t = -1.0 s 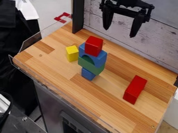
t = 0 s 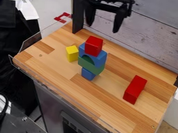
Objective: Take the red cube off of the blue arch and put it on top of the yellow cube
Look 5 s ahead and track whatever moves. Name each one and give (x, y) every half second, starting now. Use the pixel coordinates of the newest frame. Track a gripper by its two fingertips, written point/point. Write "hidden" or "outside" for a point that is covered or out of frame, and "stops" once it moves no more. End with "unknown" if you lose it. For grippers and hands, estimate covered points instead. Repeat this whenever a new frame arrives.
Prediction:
red cube: (94, 46) (94, 46) (94, 46) (92, 45) (86, 37) (80, 29) (76, 27) (75, 34) (73, 40) (72, 46) (72, 46)
black robot gripper: (89, 26)/(114, 33) (82, 38)/(108, 43) (81, 44)/(107, 49) (83, 44)/(101, 47) (78, 36)/(95, 38) (72, 29)/(89, 29) (68, 28)/(85, 26) (67, 35)/(83, 33) (66, 42)/(81, 39) (65, 47)/(80, 43) (61, 41)/(82, 35)

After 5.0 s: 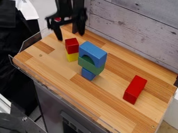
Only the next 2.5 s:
black robot gripper: (61, 41)/(82, 35) (75, 16)/(100, 19) (95, 19)/(122, 23) (93, 24)/(119, 29) (96, 25)/(122, 31) (96, 25)/(122, 31)

